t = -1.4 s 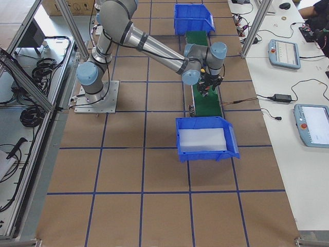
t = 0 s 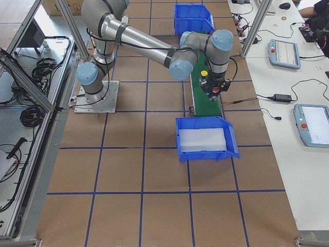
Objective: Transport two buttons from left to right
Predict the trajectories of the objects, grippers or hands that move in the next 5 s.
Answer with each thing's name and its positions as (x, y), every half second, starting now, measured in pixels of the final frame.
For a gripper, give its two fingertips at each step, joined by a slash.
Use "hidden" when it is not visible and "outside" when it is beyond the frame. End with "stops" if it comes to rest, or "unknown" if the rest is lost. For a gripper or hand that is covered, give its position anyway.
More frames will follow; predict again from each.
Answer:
red push button: (214, 94) (212, 109) (210, 124) (207, 139) (207, 141) stops
yellow push button: (204, 77) (204, 78) (204, 79) (204, 81) hidden hidden hidden (204, 86) (205, 89) (206, 91) (207, 92)
robot gripper: (210, 96)/(218, 94) (208, 110)/(216, 109) (206, 125)/(214, 124) (203, 139)/(212, 138) (202, 130)/(214, 129) (200, 119)/(217, 117) (200, 109)/(220, 106) (202, 101)/(219, 99) (201, 95)/(215, 93) (202, 94)/(214, 92) (203, 94)/(213, 92)

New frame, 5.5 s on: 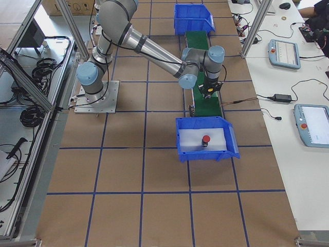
yellow push button: (209, 93) (207, 108) (205, 123) (203, 136) stops
robot gripper: (205, 95)/(212, 93) (203, 110)/(210, 108) (201, 125)/(209, 124) (199, 137)/(207, 136) (198, 137)/(206, 136) (194, 124)/(204, 124) (187, 96)/(200, 99) (180, 69)/(196, 75) (176, 45)/(190, 53) (176, 34)/(186, 42) (179, 32)/(184, 39)

